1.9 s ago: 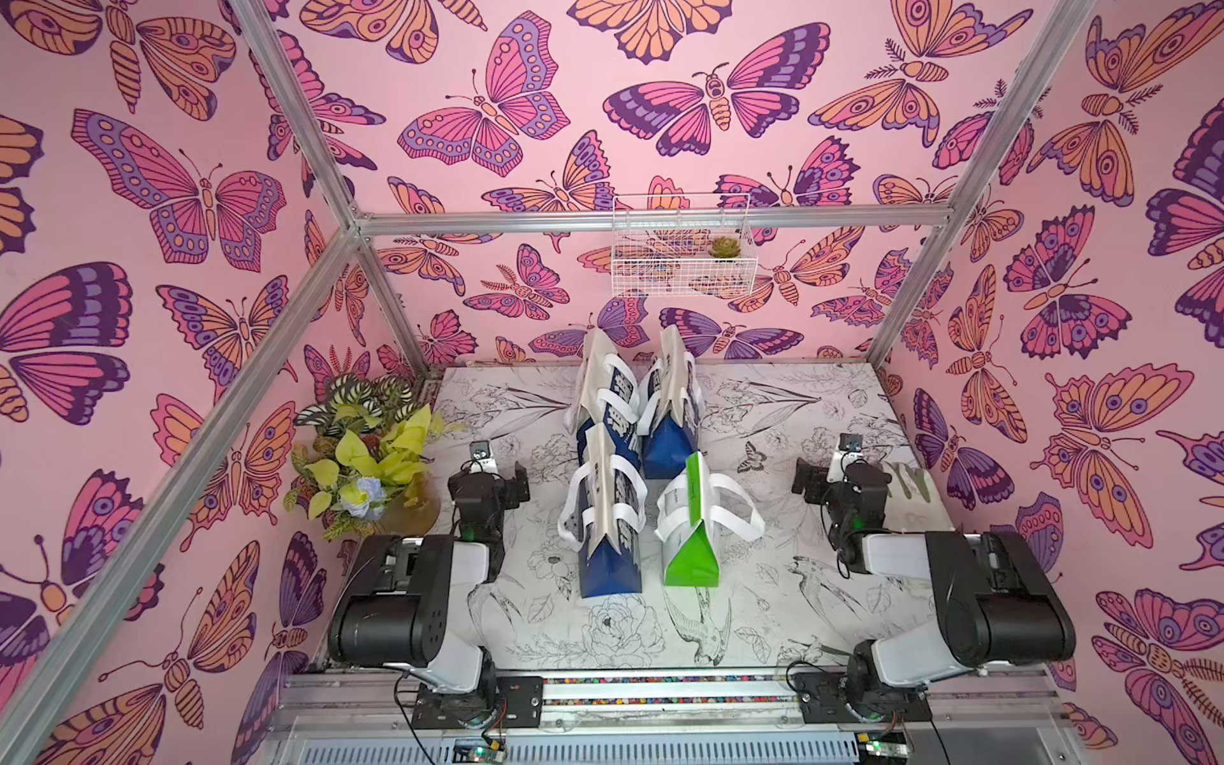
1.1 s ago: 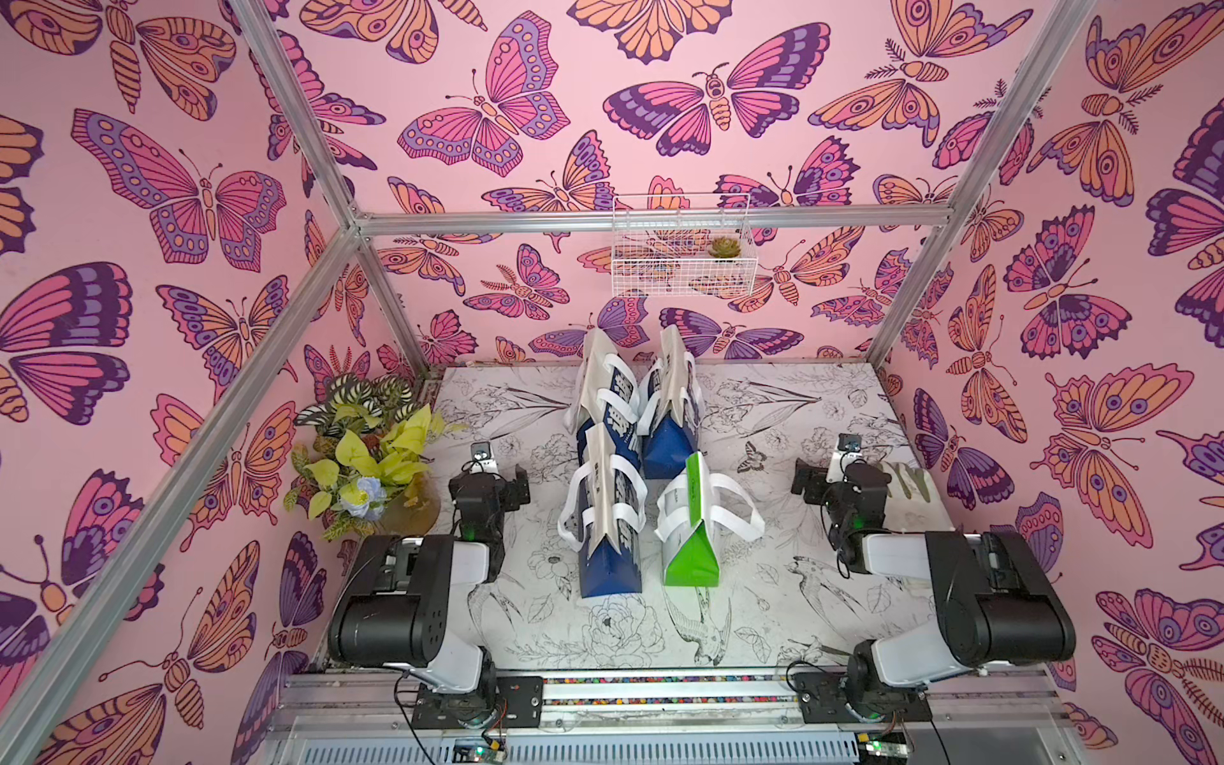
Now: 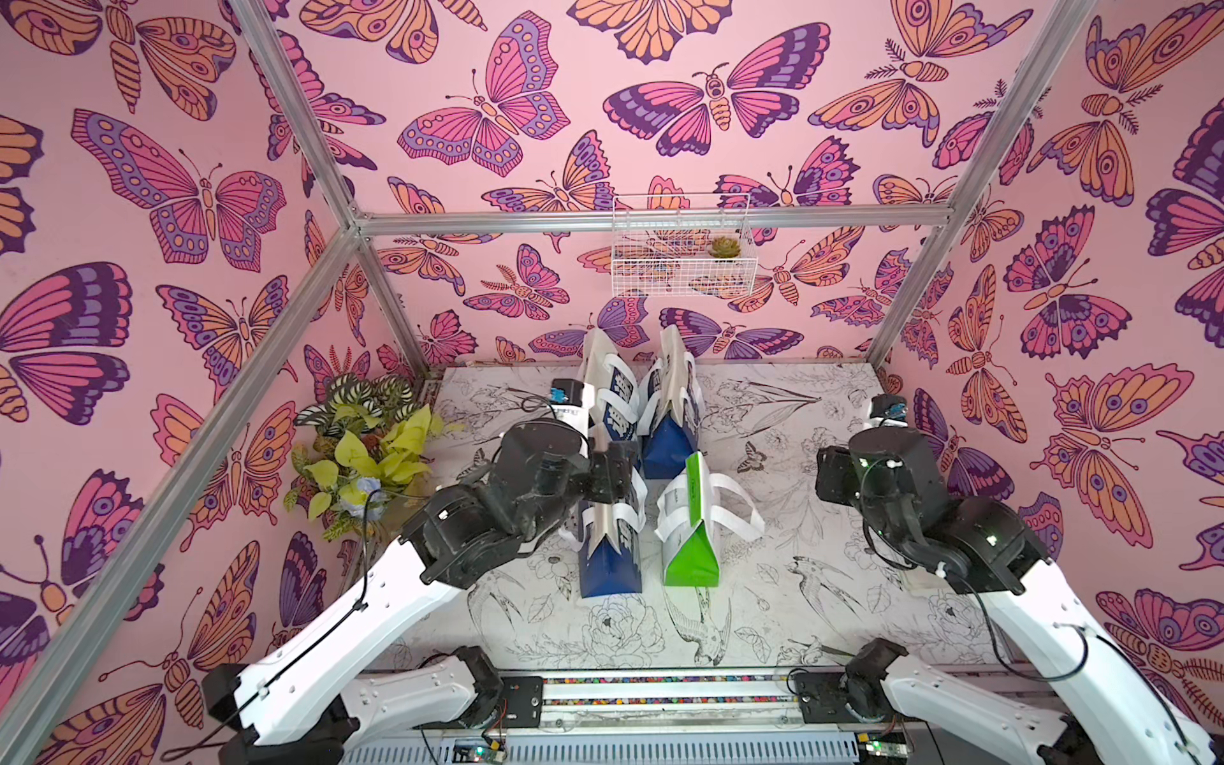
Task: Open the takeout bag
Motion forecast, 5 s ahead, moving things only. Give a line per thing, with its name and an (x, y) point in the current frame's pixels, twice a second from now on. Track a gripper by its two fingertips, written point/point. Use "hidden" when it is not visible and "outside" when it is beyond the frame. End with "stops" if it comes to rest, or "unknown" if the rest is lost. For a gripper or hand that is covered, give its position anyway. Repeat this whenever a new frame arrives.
green and white takeout bag: (694, 522) (694, 522) (694, 522) (696, 518) (713, 495) (725, 503) stops
left gripper: (629, 455)/(629, 484) (665, 462)/(663, 489) (665, 452)/(665, 480) (681, 454)/(679, 479) (692, 449)/(688, 465) (704, 455)/(700, 467) (715, 447)/(711, 459) (721, 442)/(717, 453) stops
right gripper: (820, 459)/(820, 488) (713, 472)/(720, 500) (701, 481)/(707, 506) (695, 480)/(701, 505) (719, 449)/(723, 476) (732, 455)/(738, 480) (732, 455)/(738, 477) (736, 455)/(741, 476) (733, 455)/(736, 466) stops

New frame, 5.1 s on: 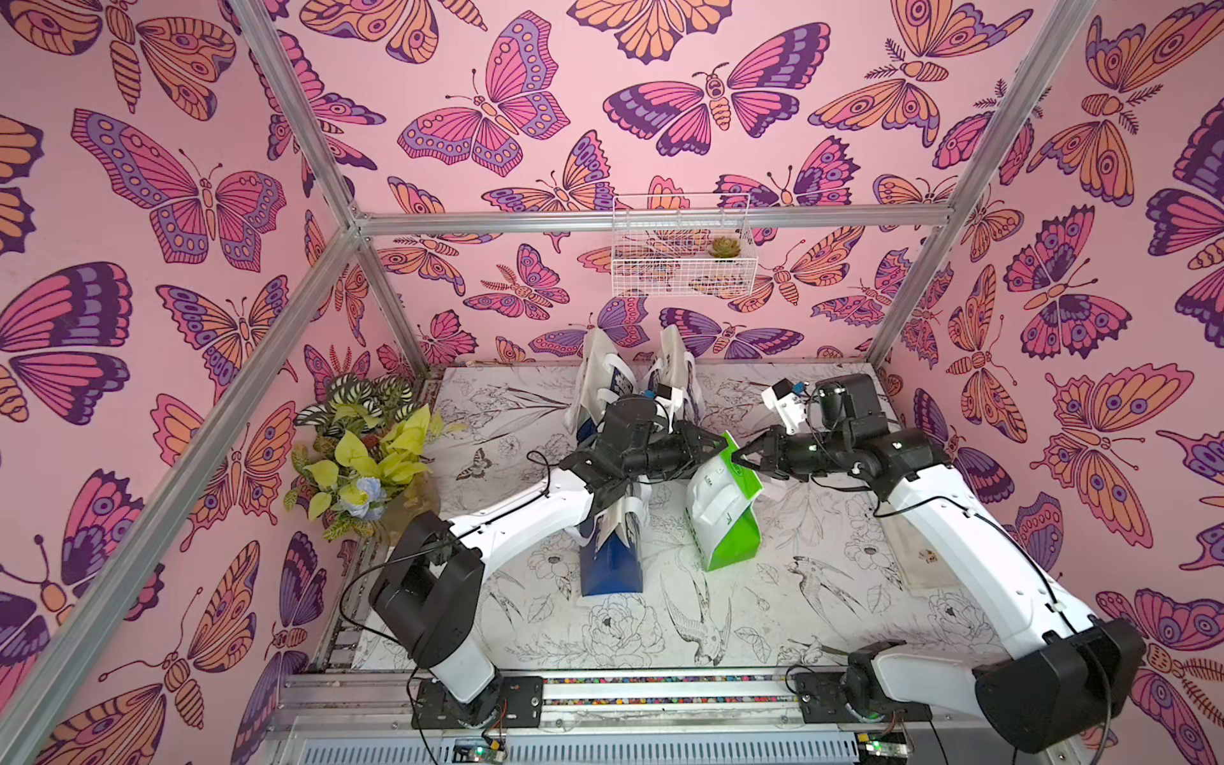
left gripper: (729, 440)/(725, 448) (722, 446)/(718, 454) (708, 449)/(704, 457) (707, 451)/(703, 458) (711, 456)/(707, 464) (713, 458)/(709, 466) (714, 460)/(710, 467) (715, 461)/(712, 469) (708, 457)/(704, 465) stops
right gripper: (731, 453)/(734, 461) (729, 473)/(735, 483) (720, 523)/(729, 536) (730, 510)/(735, 528) (754, 498)/(757, 518) (730, 491)/(736, 510) (709, 489)/(718, 506) (712, 493)/(721, 509) (698, 484)/(708, 499) (721, 472)/(729, 492) (744, 469)/(750, 488)

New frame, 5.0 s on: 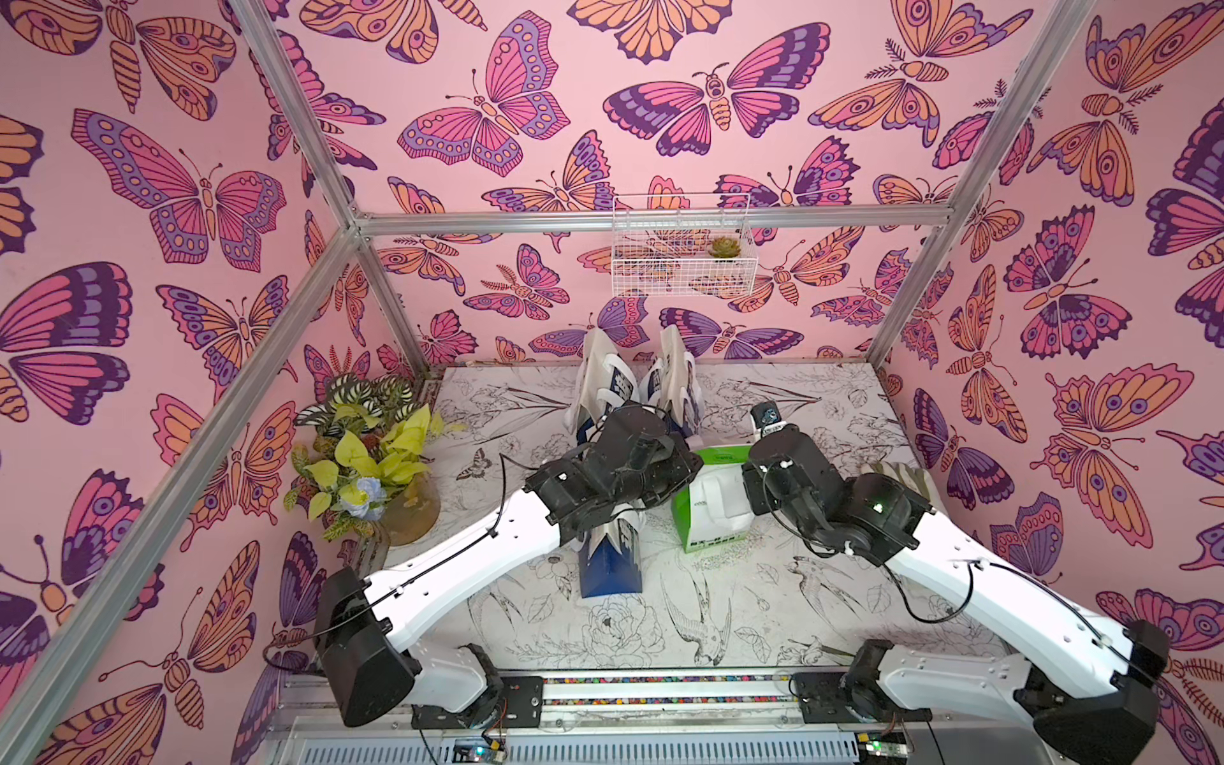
green and white takeout bag: (715, 497) (718, 503) (719, 505) (721, 508) (725, 513) (728, 517) (737, 519) (750, 521) (750, 524) (753, 520) (799, 474)
left gripper: (702, 459)/(698, 467) (709, 458)/(705, 465) (714, 454)/(710, 461) (722, 456)/(717, 466) (733, 464)/(727, 477) (740, 467)/(732, 483) (738, 459)/(730, 475) (740, 462)/(734, 481) (755, 505)/(752, 530) (744, 482)/(740, 505) (784, 432)/(778, 451)
right gripper: (744, 469)/(750, 488) (728, 473)/(736, 490) (727, 474)/(736, 490) (737, 480)/(746, 493) (747, 490)/(757, 499) (750, 493)/(760, 502) (754, 484)/(764, 499) (774, 477)/(783, 494) (771, 480)/(778, 497) (788, 474)/(794, 490) (820, 425)/(824, 440)

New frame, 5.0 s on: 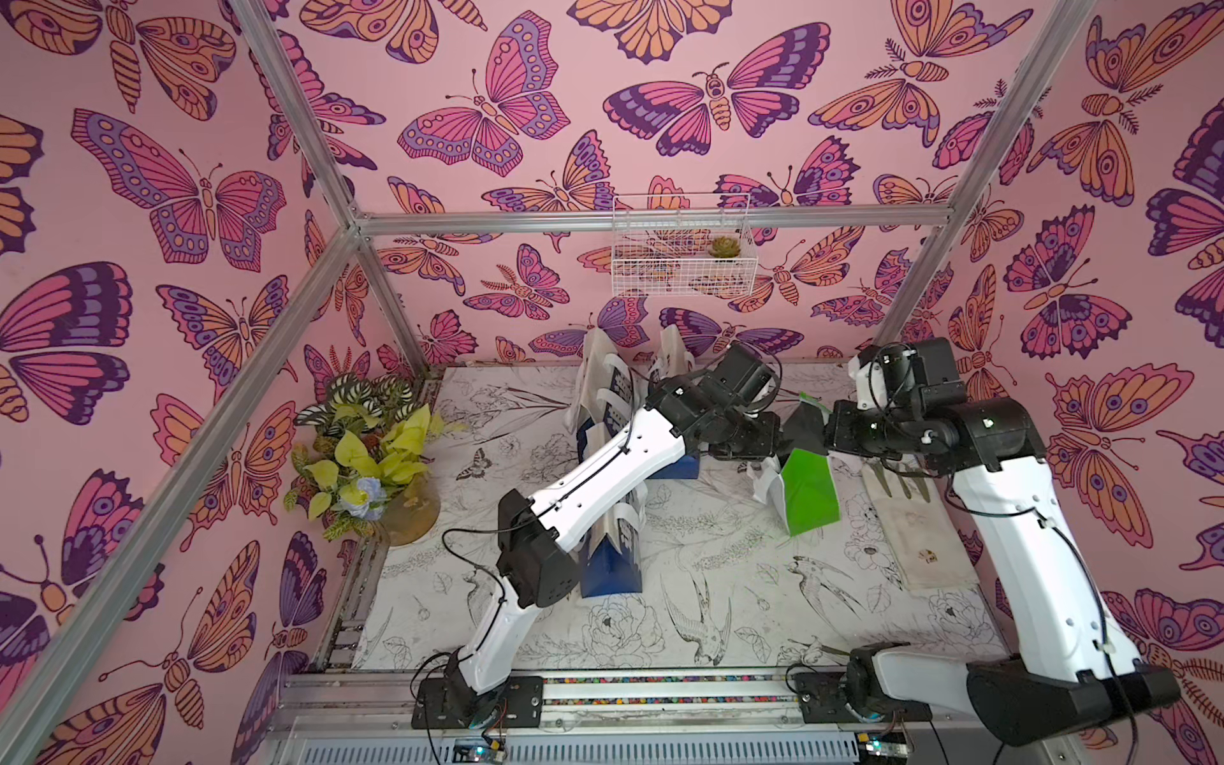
green and white takeout bag: (799, 474) (803, 462) (804, 442) (813, 434) stops
blue and white takeout bag: (608, 518) (608, 518) (608, 518) (608, 518) (608, 518) (608, 518) (606, 518) (617, 522) (627, 522) (655, 525) (679, 530)
left gripper: (784, 432)/(778, 451) (775, 431)/(768, 449) (706, 457)/(700, 475) (652, 495)/(647, 513) (602, 483)/(600, 505) (576, 500)/(573, 520) (582, 530)/(577, 545) (600, 539)/(592, 553) (597, 522)/(590, 537) (612, 477)/(606, 492) (652, 459)/(643, 473)
right gripper: (820, 425)/(824, 440) (824, 398)/(828, 413) (841, 385)/(845, 398) (854, 385)/(859, 397) (856, 380)/(862, 395) (747, 425)/(755, 446) (618, 492)/(629, 515) (601, 493)/(612, 518) (626, 486)/(636, 510) (663, 488)/(673, 510) (691, 487)/(701, 505)

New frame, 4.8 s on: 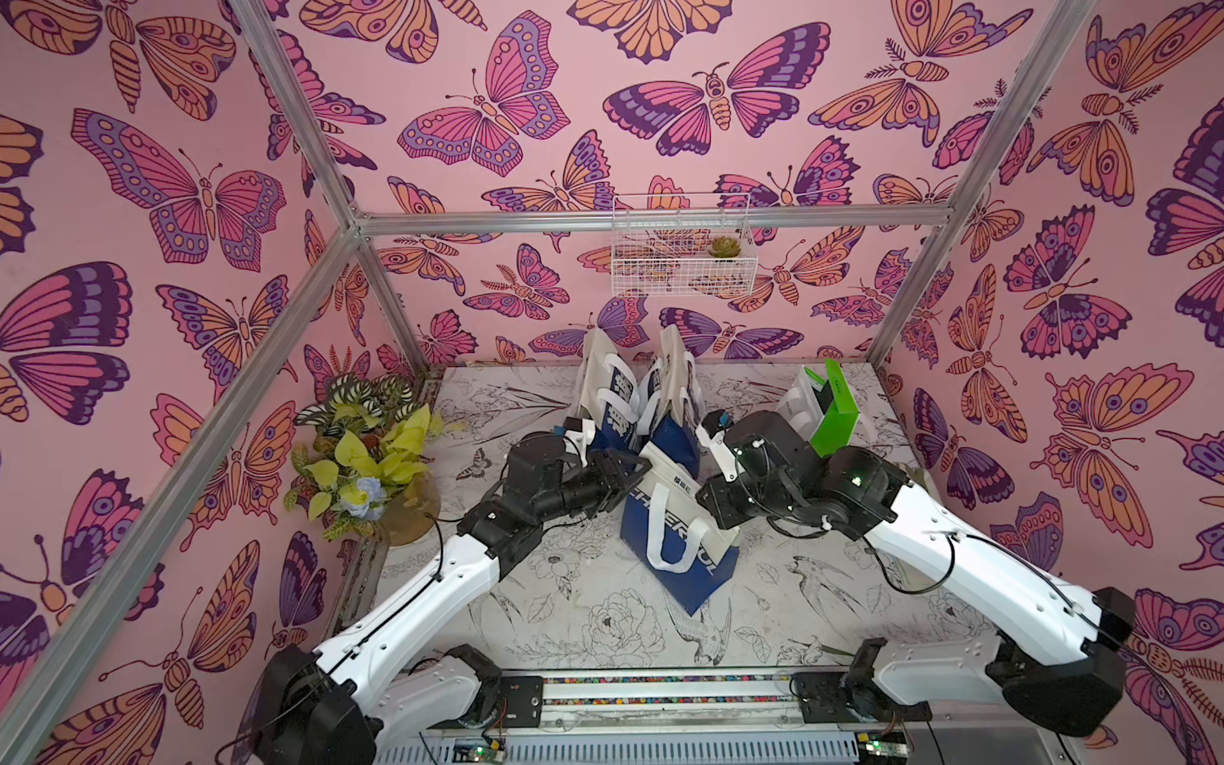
left gripper: (648, 461)/(639, 476) (658, 455)/(648, 469) (661, 455)/(651, 469) (665, 451)/(656, 463) (669, 445)/(661, 457) (668, 445)/(660, 456) (658, 461)/(650, 472) (648, 476)/(641, 488) stops
right gripper: (696, 493)/(708, 513) (683, 476)/(692, 493) (680, 476)/(689, 489) (679, 475)/(688, 487) (679, 474)/(688, 486) (685, 472)/(694, 483) (692, 491)/(701, 506) (681, 513)/(691, 530) (654, 513)/(666, 525) (679, 508)/(691, 520) (673, 510)/(685, 522)

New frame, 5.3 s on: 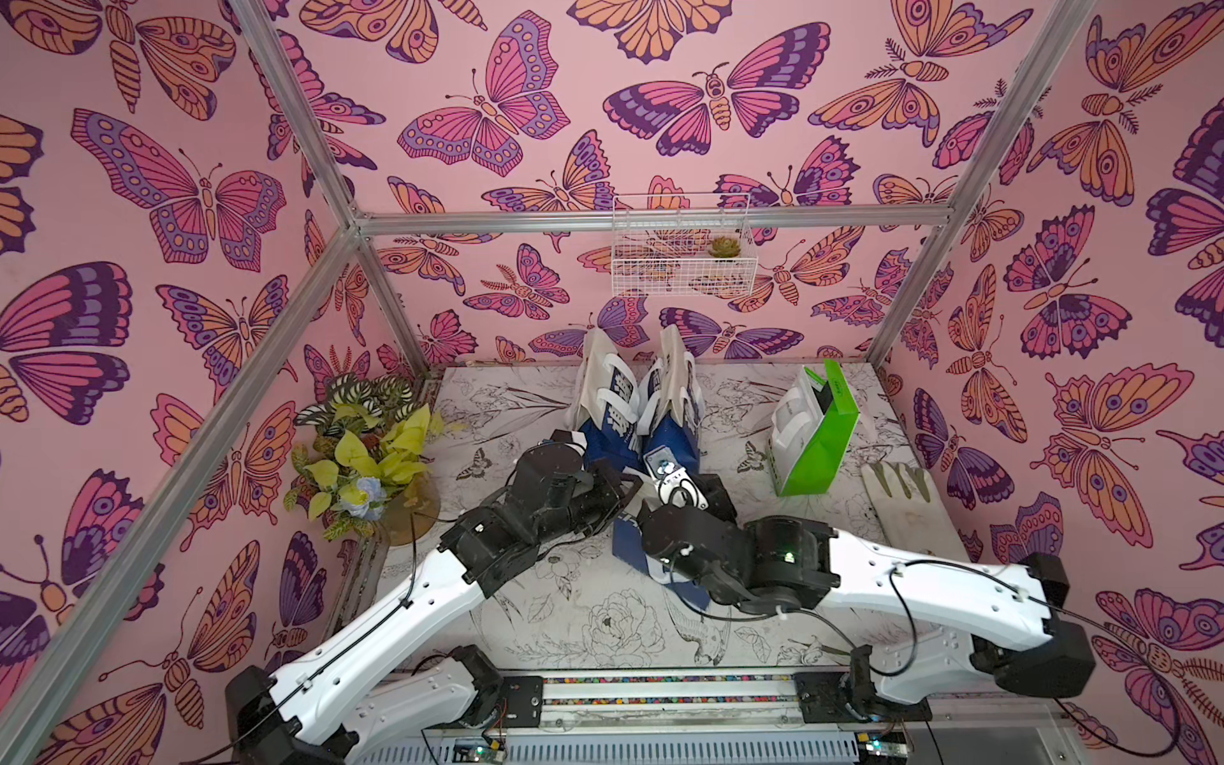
left gripper: (641, 480)/(633, 492) (643, 478)/(635, 490) (646, 480)/(639, 492) (666, 486)/(658, 496) (677, 483)/(669, 493) (681, 483)/(673, 493) (679, 485)/(671, 494) (672, 485)/(664, 495) (674, 482)/(666, 492) (689, 476)/(680, 487) (704, 470)/(694, 482)
right gripper: (646, 513)/(660, 524) (641, 505)/(654, 516) (685, 501)/(696, 514) (688, 501)/(696, 514) (685, 501)/(693, 514) (679, 500)/(688, 513) (673, 505)/(684, 517) (697, 503)/(708, 515) (729, 506)/(739, 520) (721, 514)/(731, 529) (713, 522)/(723, 537)

